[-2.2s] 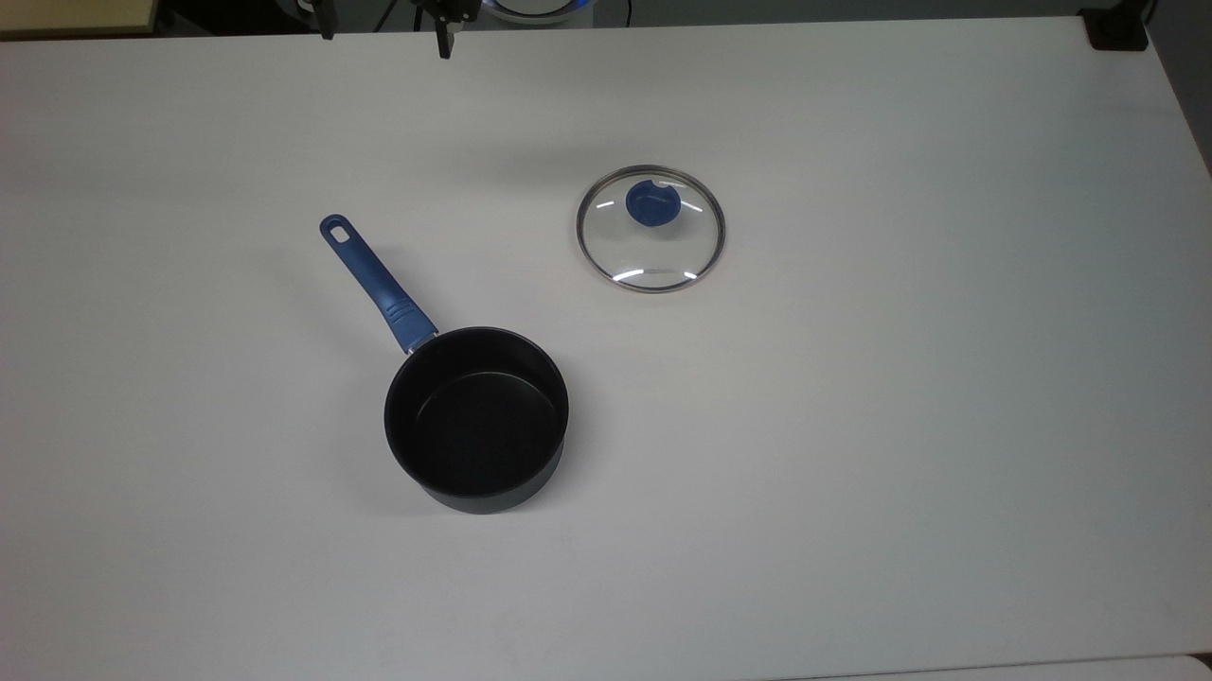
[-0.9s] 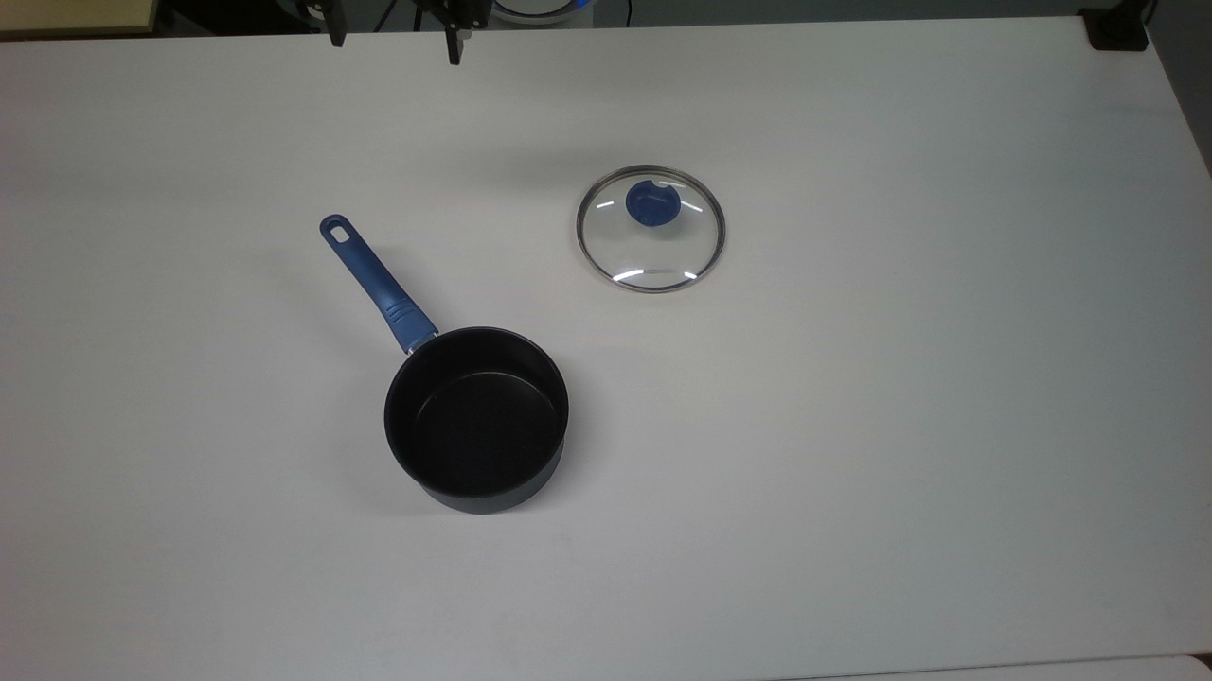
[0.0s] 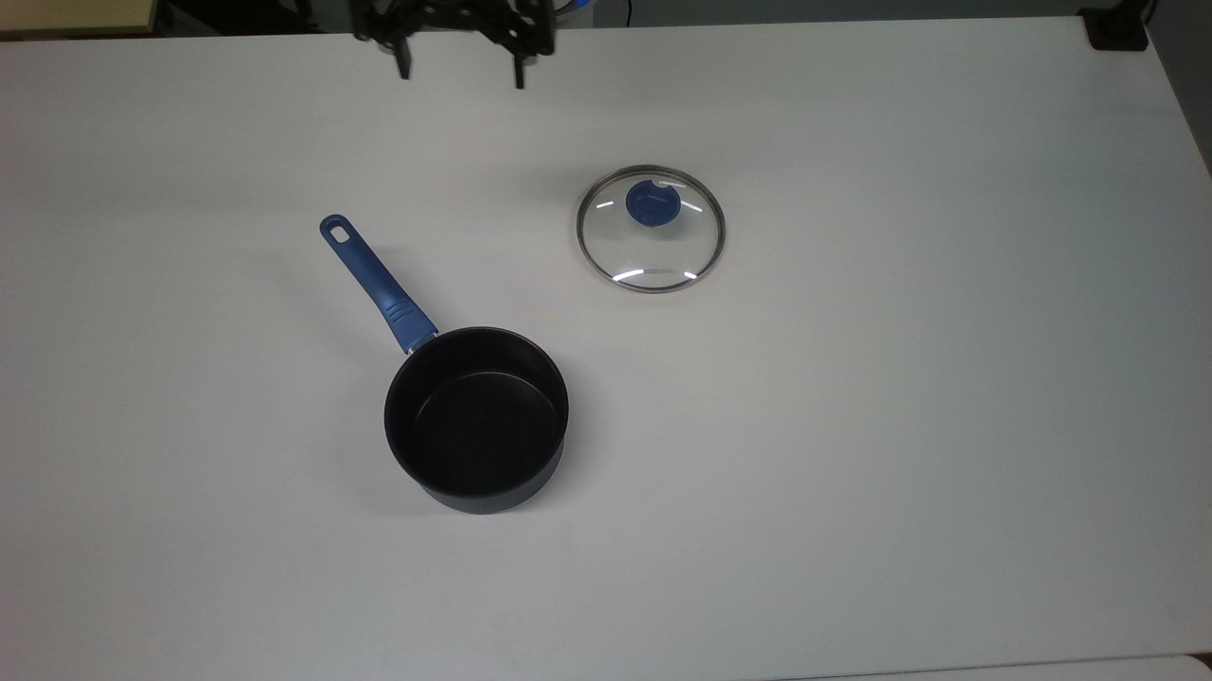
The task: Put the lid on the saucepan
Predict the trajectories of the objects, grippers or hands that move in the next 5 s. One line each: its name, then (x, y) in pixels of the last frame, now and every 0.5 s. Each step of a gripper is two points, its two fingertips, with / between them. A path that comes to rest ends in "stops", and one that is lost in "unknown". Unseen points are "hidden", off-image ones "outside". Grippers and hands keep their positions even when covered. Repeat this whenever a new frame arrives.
gripper: (413, 74)/(516, 82) (495, 118)/(593, 118) (562, 155)/(653, 152) (609, 177)/(693, 179) (620, 179)/(701, 186) (619, 187)/(698, 198) (622, 211)/(698, 225) (626, 212)/(695, 226) (627, 213)/(694, 226) (624, 196)/(695, 209) (621, 186)/(692, 200)

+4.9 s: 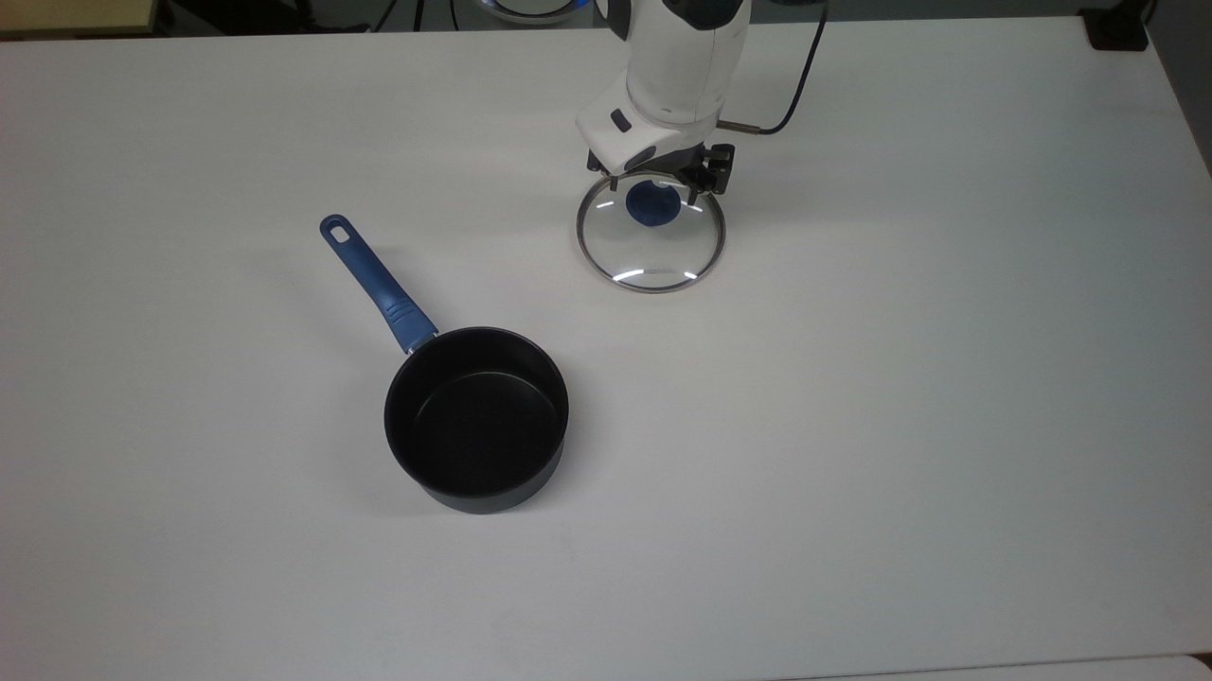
glass lid with blue knob: (651, 227) (651, 227) (651, 227) (652, 227) (639, 204) (598, 154) (563, 184) (509, 237) (488, 294) (482, 322) (468, 353)
gripper: (622, 186)/(692, 200) (622, 191)/(692, 204) (628, 201)/(687, 212) (632, 202)/(684, 213) (630, 181)/(684, 192) (564, 115)/(626, 127) (541, 137)/(603, 152) (475, 195)/(536, 215) (457, 247)/(515, 272) (458, 273)/(510, 306) (444, 299)/(490, 338)

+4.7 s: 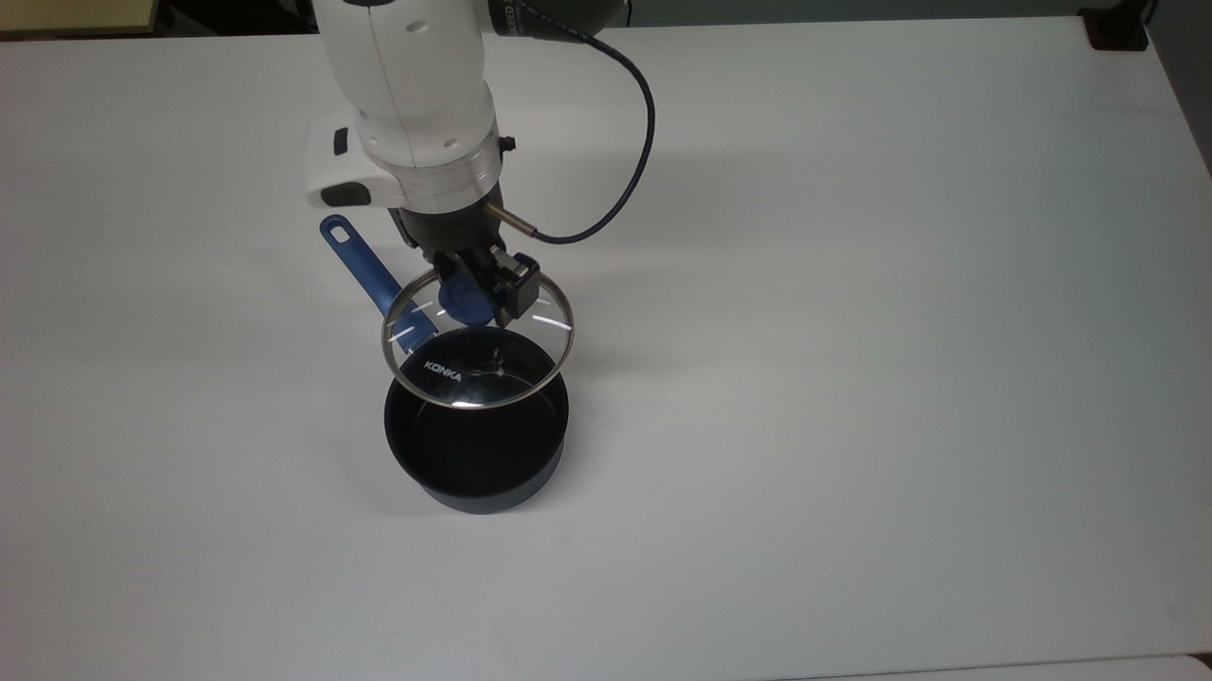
glass lid with blue knob: (477, 335) (464, 362) (467, 370) (470, 379) (473, 386) (472, 391) (472, 394) (473, 398) (476, 404) (483, 412) (487, 417)
gripper: (454, 283)/(504, 318) (445, 308)/(489, 347) (452, 319)/(491, 361) (453, 330)/(489, 374) (453, 337)/(487, 383) (454, 341)/(486, 387) (454, 342)/(486, 388) (457, 347)/(489, 393) (461, 348)/(494, 394) (467, 364)/(499, 410) (471, 368)/(503, 414)

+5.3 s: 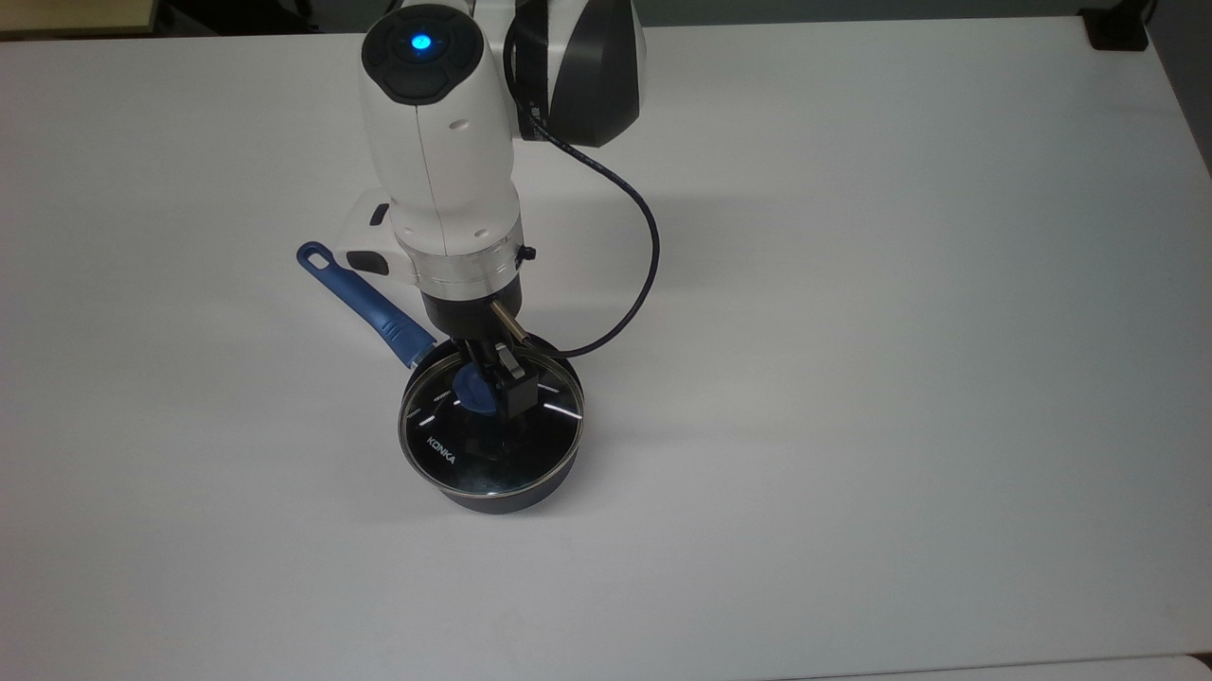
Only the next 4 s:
glass lid with blue knob: (492, 414) (495, 407) (503, 389) (511, 370) (511, 358) stops
black saucepan with blue handle: (475, 405) (478, 399) (485, 383) (492, 366) (490, 356) stops
gripper: (476, 369)/(508, 415) (480, 365)/(512, 411) (492, 347)/(526, 393) (495, 325)/(529, 371) (496, 314)/(531, 361) (495, 313)/(532, 362) (476, 262)/(537, 324) (471, 159)/(567, 182) (412, 23)/(519, 16)

